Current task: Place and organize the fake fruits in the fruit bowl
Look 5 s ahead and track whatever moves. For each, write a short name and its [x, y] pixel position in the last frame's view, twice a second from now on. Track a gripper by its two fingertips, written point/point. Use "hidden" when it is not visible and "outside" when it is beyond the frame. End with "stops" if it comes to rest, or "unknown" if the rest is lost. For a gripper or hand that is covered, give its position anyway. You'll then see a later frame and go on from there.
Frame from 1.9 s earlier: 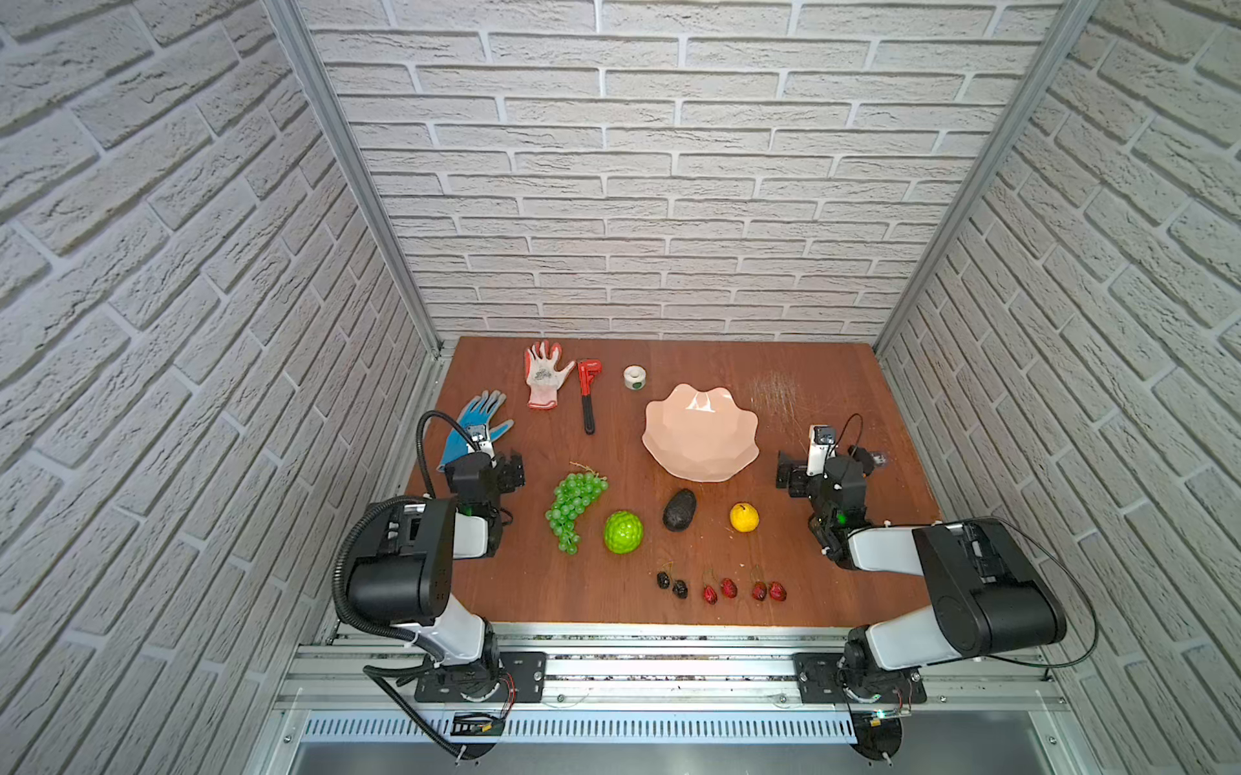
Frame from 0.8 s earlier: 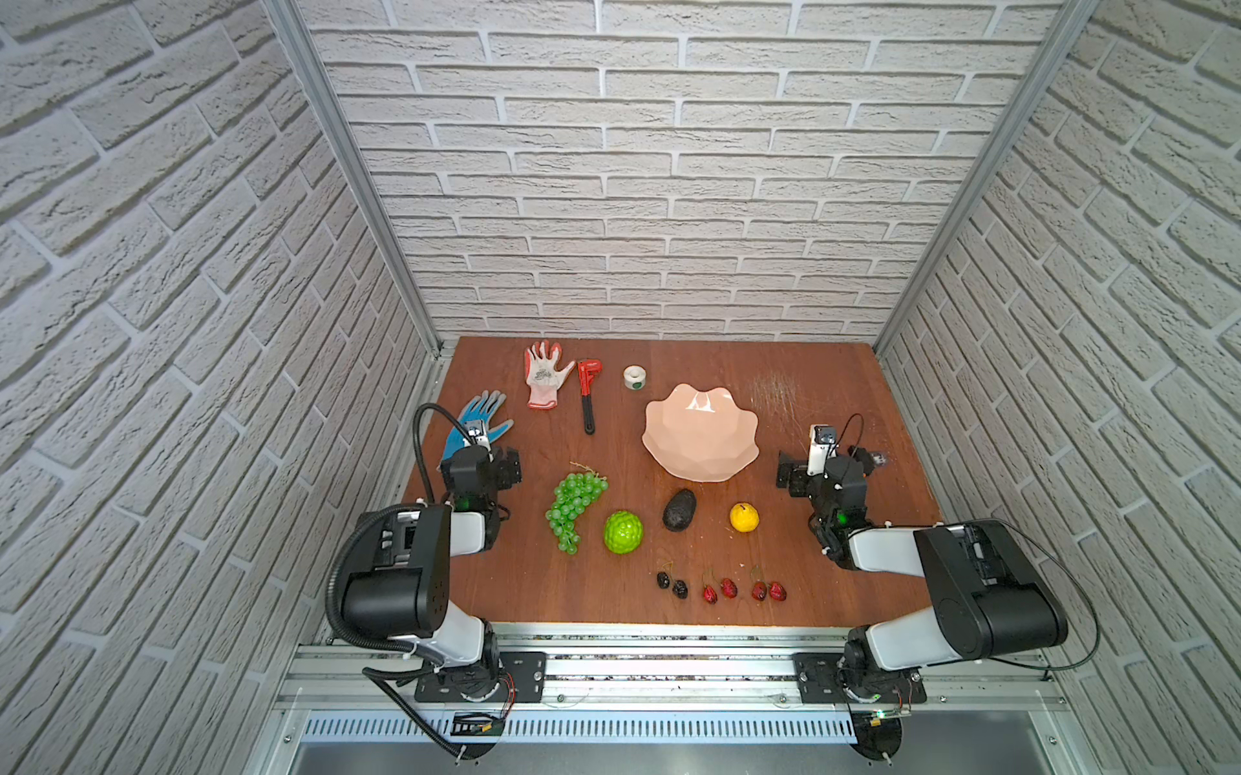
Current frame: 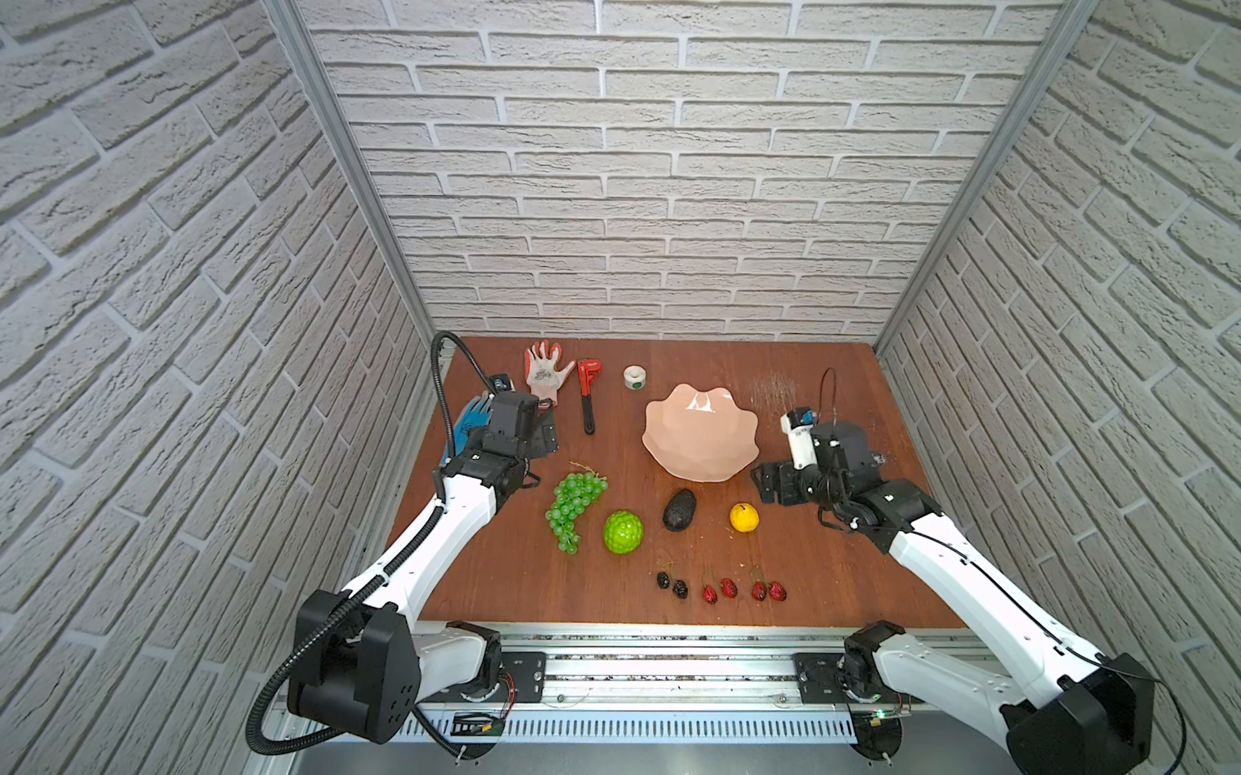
yellow lemon: [743, 517] hidden hidden hidden hidden hidden hidden hidden hidden [716, 440] [712, 440]
left gripper: [533, 422]/[555, 434] [558, 451]/[582, 461] [558, 451]/[582, 461] [558, 451]/[581, 461] [556, 452]/[579, 462] [552, 455]/[575, 465] [549, 457]/[570, 469] [543, 461]/[564, 473] [543, 463]/[564, 474] [545, 461]/[566, 473] [556, 461]/[580, 469]
right gripper: [758, 500]/[756, 473] [737, 542]/[733, 513] [729, 539]/[747, 512] [728, 530]/[754, 512] [728, 519]/[751, 505] [712, 476]/[735, 464] [696, 434]/[719, 422] [702, 437]/[726, 427] stops

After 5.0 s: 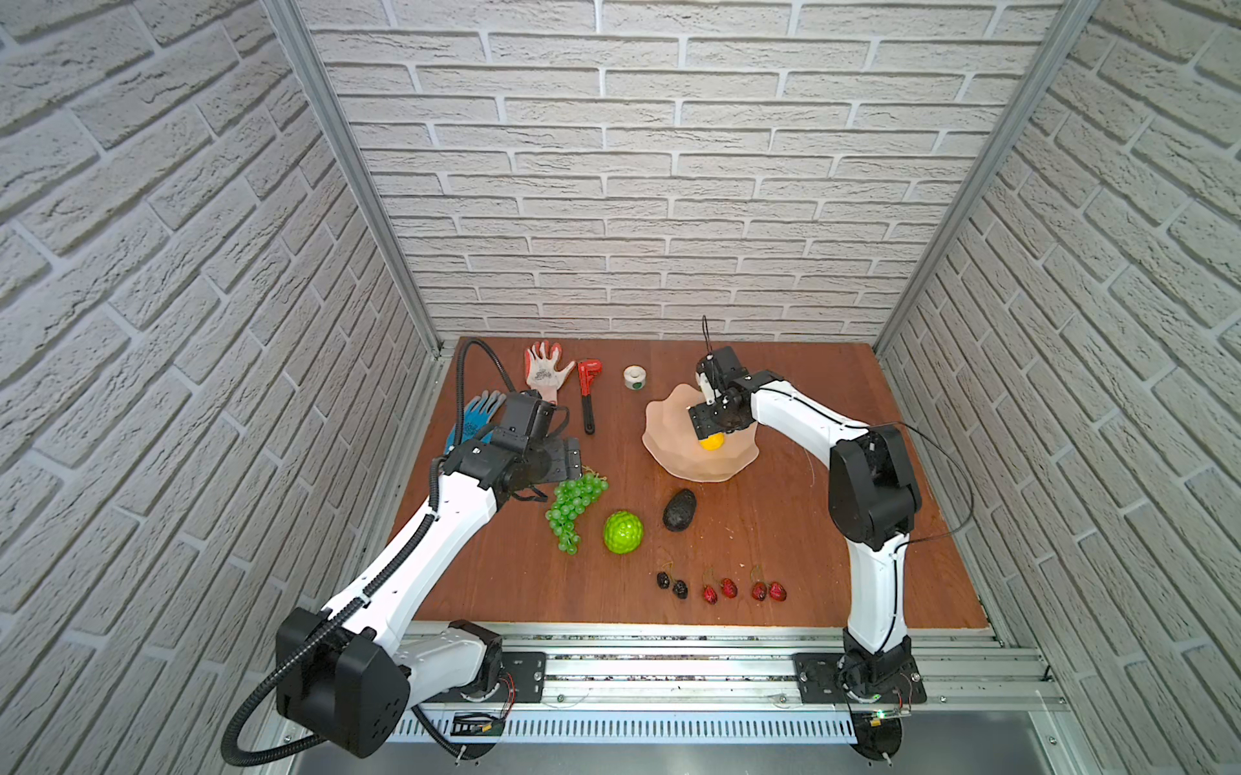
round bumpy green fruit: [622, 531] [622, 531] [622, 532] [623, 534] [624, 536] [626, 535] [639, 488] [663, 439] [674, 424] stops
left gripper: [556, 461]/[580, 469] [603, 517]/[638, 525] [601, 522]/[644, 527] [600, 527]/[648, 530] [601, 530]/[648, 532] [604, 529]/[648, 531] [624, 486]/[658, 495] [649, 440]/[681, 451] [660, 426]/[691, 436] [667, 432]/[697, 444] [667, 428]/[701, 442]
right gripper: [696, 436]/[731, 424] [717, 448]/[717, 420] [715, 457]/[711, 431] [714, 463]/[708, 438] [714, 463]/[708, 438] [714, 463]/[708, 438] [721, 474]/[715, 449] [739, 491]/[733, 464] [749, 499]/[743, 472] stops

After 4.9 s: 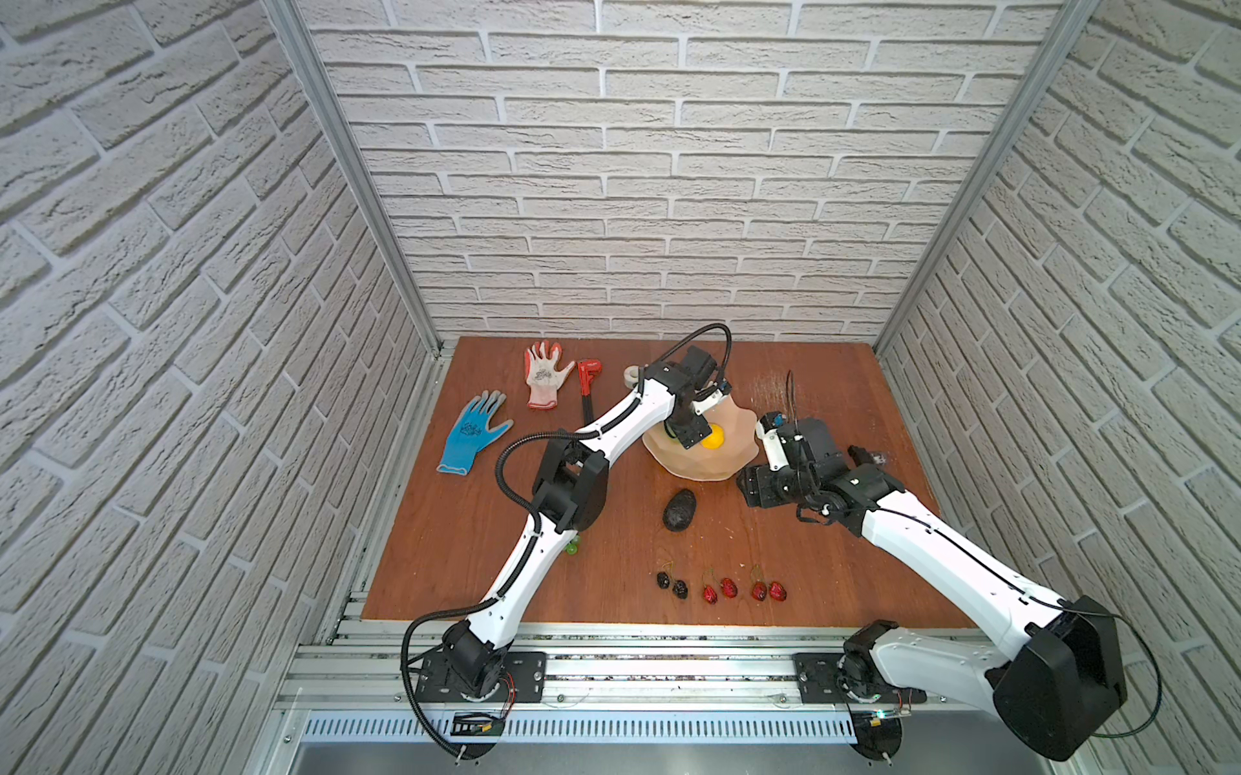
dark avocado: [679, 510] [679, 510] [679, 510] [679, 510] [679, 510] [678, 511] [679, 509] [684, 505] [711, 463] [730, 449] [733, 445]
left gripper: [665, 430]/[700, 444] [673, 418]/[706, 434] [644, 439]/[668, 440] [618, 450]/[638, 442] [603, 455]/[622, 445] [596, 457]/[615, 448] [589, 457]/[609, 447] [581, 456]/[601, 446] stops
right gripper: [747, 504]/[741, 477] [745, 490]/[739, 463] [725, 503]/[719, 476] [694, 523]/[693, 492] [669, 526]/[685, 501] [663, 521]/[688, 505] [667, 519]/[691, 505] [673, 514]/[697, 501] [703, 473]/[720, 455] [725, 460]/[733, 437] [729, 457]/[735, 434]

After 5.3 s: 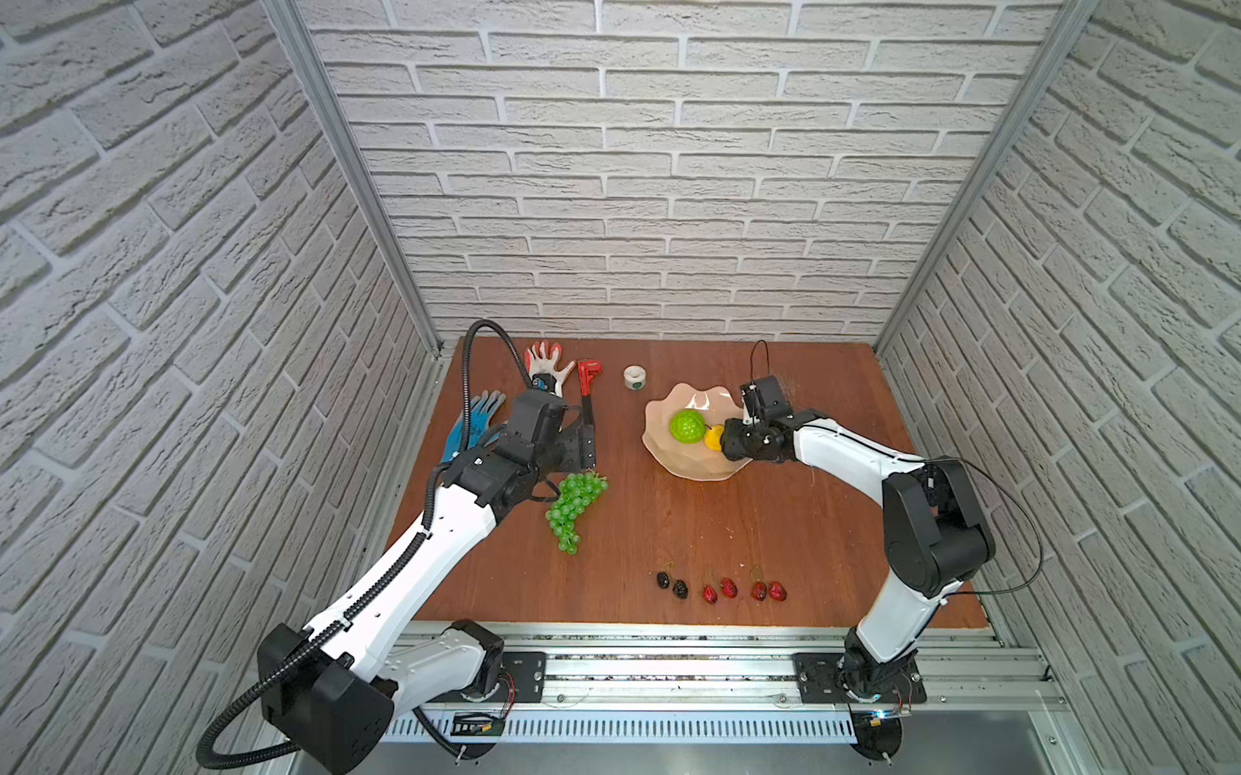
right gripper: [729, 455]/[735, 432] [726, 457]/[730, 429] [727, 454]/[726, 420] [725, 447]/[722, 415] [717, 455]/[711, 427] [715, 459]/[709, 432] stops

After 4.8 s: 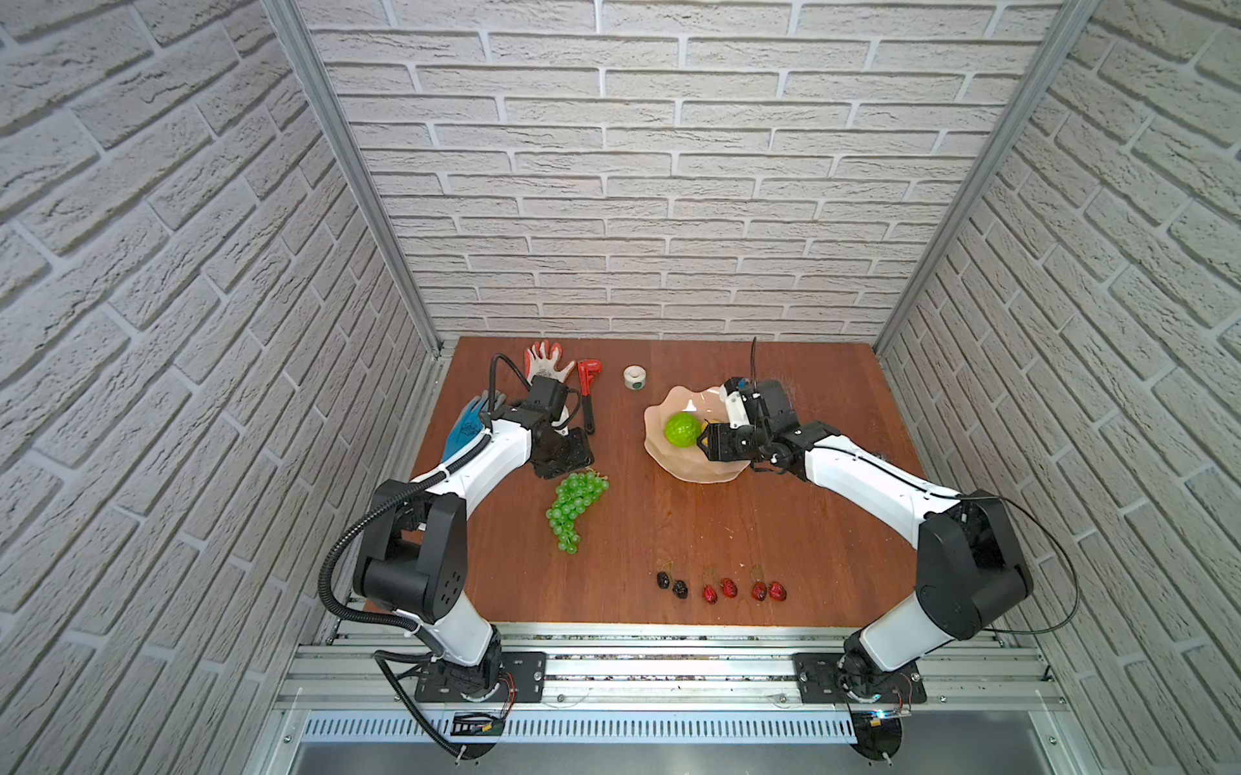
bunch of green grapes: [574, 506] [576, 506] [576, 506] [576, 506] [576, 506] [593, 462] [626, 436] [678, 426] [705, 417] [707, 431] [713, 442]
left gripper: [582, 467]/[589, 463] [586, 467]/[593, 463] [584, 467]/[592, 463] [584, 467]/[591, 463] [584, 467]/[591, 463] [587, 438]/[594, 434] [627, 395]/[633, 391] [683, 383]/[688, 379] [705, 386]/[711, 382] [710, 393]/[716, 389] [705, 406]/[710, 402]
right gripper: [708, 459]/[702, 432] [708, 459]/[702, 432] [708, 459]/[702, 432] [708, 459]/[702, 432] [708, 458]/[702, 431] [712, 457]/[707, 429] [724, 451]/[718, 422] [750, 453]/[744, 424] [763, 460]/[757, 431] stops

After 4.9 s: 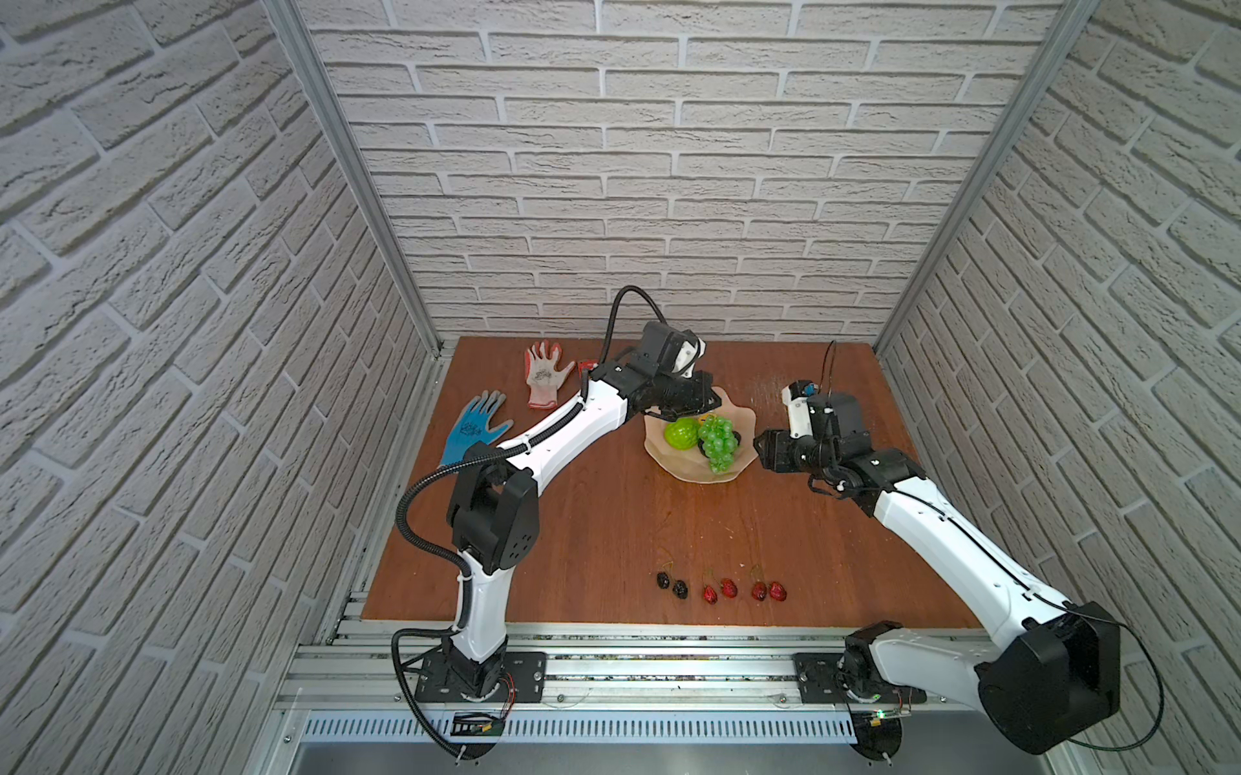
bunch of green grapes: [717, 442] [694, 445] stops
pair of red cherries: [719, 589] [719, 589] [719, 589] [719, 589] [719, 589] [719, 589] [719, 589] [719, 589] [719, 589] [717, 591] [716, 542]
left gripper: [710, 405]/[716, 401] [684, 410]/[690, 406] [676, 411]/[682, 407] [672, 412]/[683, 403] [669, 408]/[683, 395] [648, 459]/[660, 444] [626, 506]/[638, 490] [625, 503]/[637, 488] stops
right gripper: [762, 467]/[756, 438] [757, 467]/[751, 440] [752, 465]/[747, 438] [748, 463]/[745, 436] [753, 466]/[748, 439] [751, 523]/[743, 497] [737, 587]/[727, 564] [717, 585]/[707, 568] [707, 581]/[699, 571] [708, 578]/[702, 572] [709, 525]/[704, 519]

